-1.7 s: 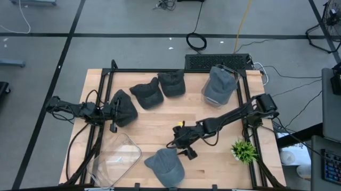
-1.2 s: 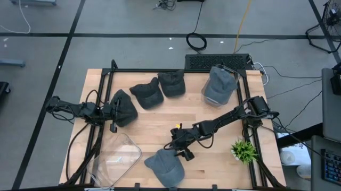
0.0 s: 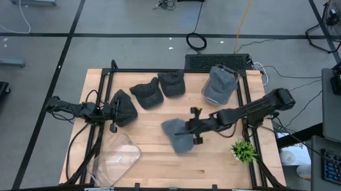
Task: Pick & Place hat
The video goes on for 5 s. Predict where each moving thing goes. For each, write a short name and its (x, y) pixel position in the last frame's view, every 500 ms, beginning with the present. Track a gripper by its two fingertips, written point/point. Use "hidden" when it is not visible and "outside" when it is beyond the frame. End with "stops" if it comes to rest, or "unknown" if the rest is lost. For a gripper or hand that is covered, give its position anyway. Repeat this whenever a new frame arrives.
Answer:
gray baseball cap: (178, 135) (197, 110) (215, 85) (220, 81) (219, 81) (220, 83) stops
robot's right gripper: (185, 126)/(185, 126) (204, 99)/(204, 99) (224, 78)/(224, 78) (225, 78)/(225, 78) (224, 79)/(224, 79) (225, 84)/(225, 84) (224, 85)/(226, 84) (221, 82)/(230, 78) (216, 76)/(224, 69) (211, 87)/(211, 87) (218, 88)/(218, 88)

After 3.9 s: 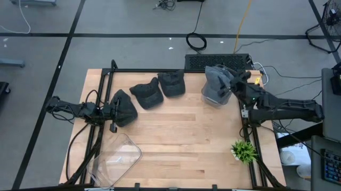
robot's right gripper: (219, 76)/(228, 70) (211, 89)/(211, 88) (218, 87)/(218, 87) (221, 94)/(221, 94) (220, 88)/(220, 88) (213, 87)/(213, 87) (218, 90)/(218, 90) (213, 99)/(213, 99) (212, 104)/(212, 104) stops

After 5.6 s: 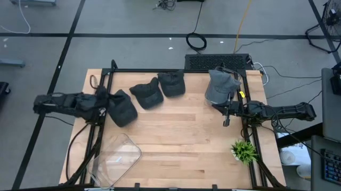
black baseball cap: (122, 109) (122, 109) (123, 109) (124, 110) (125, 111) (123, 107) (118, 116) (114, 136) (110, 157) (111, 160) (112, 164)
robot's left gripper: (124, 96)/(126, 98) (113, 99)/(120, 105) (111, 94)/(117, 99) (111, 101)/(117, 105) (118, 107)/(119, 107) (116, 97)/(117, 97) (119, 110)/(119, 110) (119, 139)/(119, 139) (105, 153)/(105, 153) (106, 159)/(106, 159) (110, 160)/(109, 160)

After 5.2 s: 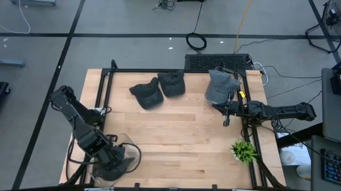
black baseball cap: (112, 166) (119, 161) (123, 155) (124, 155) (124, 156) (124, 157) (122, 158) (120, 159) stops
robot's left gripper: (112, 161)/(112, 162) (116, 159)/(116, 160) (118, 153)/(119, 155) (116, 150)/(118, 156) (132, 148)/(133, 153) (137, 155)/(137, 156) (137, 156)/(137, 158) (136, 156)/(137, 157) (131, 155)/(131, 155) (117, 161)/(117, 161) (122, 162)/(122, 162)

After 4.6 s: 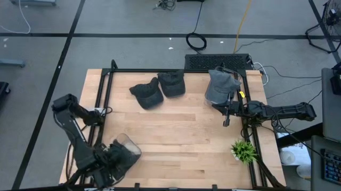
robot's left gripper: (119, 160)/(119, 160) (122, 162)/(122, 162) (123, 160)/(124, 161) (112, 168)/(112, 168) (112, 162)/(112, 162) (114, 163)/(115, 164) (116, 152)/(116, 153) (130, 104)/(132, 106) (138, 81)/(144, 86) (142, 82)/(146, 86) (140, 86)/(144, 91)

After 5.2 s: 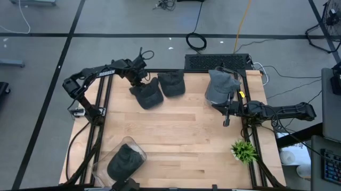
black baseball cap: (148, 94) (148, 93) (147, 91) (143, 99) (136, 122) (127, 145) (124, 155) (123, 156) (122, 161) (123, 164) (115, 168)
robot's left gripper: (139, 86)/(143, 91) (141, 88)/(141, 89) (145, 82)/(145, 82) (140, 108)/(140, 108) (128, 128)/(128, 128) (119, 145)/(119, 145) (119, 151)/(119, 151) (112, 160)/(112, 160) (122, 165)/(122, 165) (113, 164)/(113, 164) (109, 166)/(109, 166)

